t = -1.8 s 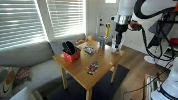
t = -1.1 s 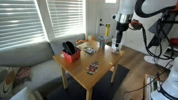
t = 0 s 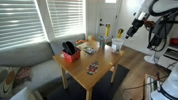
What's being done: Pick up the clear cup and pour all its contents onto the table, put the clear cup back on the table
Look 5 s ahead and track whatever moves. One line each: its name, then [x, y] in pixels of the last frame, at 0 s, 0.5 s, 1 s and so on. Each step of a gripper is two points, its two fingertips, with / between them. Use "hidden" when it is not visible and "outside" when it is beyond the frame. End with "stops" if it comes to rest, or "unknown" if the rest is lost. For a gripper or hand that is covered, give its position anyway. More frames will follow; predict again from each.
clear plastic cup: [117, 46] [117, 46] [117, 46] [117, 46] [117, 46] [117, 45] [116, 45] [116, 44] [114, 42] [111, 38] [112, 38]
wooden block: [114, 51] [114, 51] [114, 51] [114, 51] [114, 51] [114, 51] [114, 50] [114, 50] [113, 47] [112, 43] [113, 43]
wooden block: [116, 49] [116, 49] [116, 49] [116, 49] [116, 49] [116, 49] [116, 49] [115, 48] [114, 45] [111, 40] [112, 40]
wooden block: [117, 51] [117, 51] [117, 51] [117, 51] [117, 51] [117, 51] [116, 50] [116, 50] [115, 47] [113, 43] [114, 43]
wooden block: [116, 48] [116, 48] [116, 48] [116, 48] [116, 48] [116, 48] [115, 48] [115, 47] [113, 44] [110, 39] [111, 39]
dark green oblong toy: [118, 50] [118, 50] [118, 50] [118, 50] [118, 50] [118, 50] [117, 50] [117, 49] [116, 47] [114, 42] [115, 43]
gripper: [131, 37]/[126, 38] [132, 35]/[127, 36] [132, 34]/[127, 36] [127, 36]/[123, 37] [122, 40]/[119, 41] [120, 42]/[120, 42] [119, 41]/[119, 41] [119, 41]/[119, 41] [118, 37]/[118, 37] [114, 32]/[113, 33] [114, 32]/[113, 32]

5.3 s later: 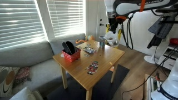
clear plastic cup: [112, 39] [111, 40] [111, 40] [112, 44] [106, 42] hidden hidden hidden [107, 27] [101, 23] [92, 21]
wooden block: [113, 44] [113, 43] [114, 43] [112, 46] hidden hidden hidden [101, 60] stops
wooden block: [112, 41] [112, 41] [112, 41] [110, 45] hidden hidden hidden [82, 64] stops
wooden block: [115, 43] [115, 43] [115, 43] [114, 45] hidden hidden hidden [82, 71] stops
wooden block: [111, 39] [111, 40] [110, 41] [108, 46] hidden hidden hidden [83, 54] stops
dark green oblong toy: [115, 43] hidden hidden hidden hidden hidden hidden [88, 76] stops
gripper: [114, 33]/[114, 33] [113, 32]/[112, 33] [112, 33]/[112, 33] [109, 36]/[109, 37] [106, 36]/[106, 36] [101, 31]/[101, 32] [99, 29]/[100, 30] [107, 21]/[107, 21] [111, 16]/[111, 17] [103, 13]/[103, 14] [95, 13]/[94, 13]

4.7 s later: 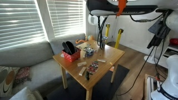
clear plastic cup: [95, 20] [90, 21] [84, 21] [83, 29] [84, 32] [87, 33] [89, 33] [93, 35] [97, 37] [98, 37] [98, 36]
gripper: [99, 12]/[99, 12] [94, 13]/[94, 14] [86, 12]/[86, 13] [89, 27]/[88, 27] [88, 28]/[88, 28] [92, 29]/[92, 29] [94, 31]/[94, 31] [98, 32]/[98, 32] [103, 36]/[103, 36] [103, 36]/[103, 36] [103, 34]/[102, 34]

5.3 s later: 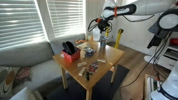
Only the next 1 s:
clear plastic cup: [97, 34] [94, 35] [93, 37]
gripper: [101, 33]/[101, 33] [98, 34]/[98, 33] [98, 35]/[96, 34]

